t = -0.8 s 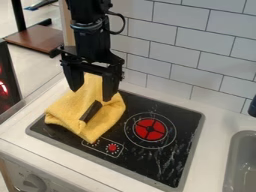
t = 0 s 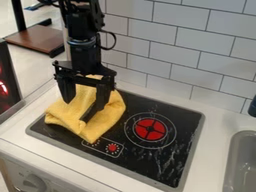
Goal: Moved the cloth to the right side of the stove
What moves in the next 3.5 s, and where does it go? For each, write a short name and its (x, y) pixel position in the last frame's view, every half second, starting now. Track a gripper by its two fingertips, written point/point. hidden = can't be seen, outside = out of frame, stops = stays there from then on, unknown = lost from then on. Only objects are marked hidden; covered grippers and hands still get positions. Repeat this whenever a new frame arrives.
yellow cloth: (87, 108) (86, 110) (88, 111) (95, 113) (123, 125) (144, 136) (149, 141) (149, 141)
black robot gripper: (68, 103)/(100, 111) (61, 109)/(92, 118) (64, 113)/(94, 121) (71, 116)/(102, 124) (99, 125)/(130, 135) (117, 134)/(148, 148) (121, 137)/(152, 153) (121, 126)/(153, 139)

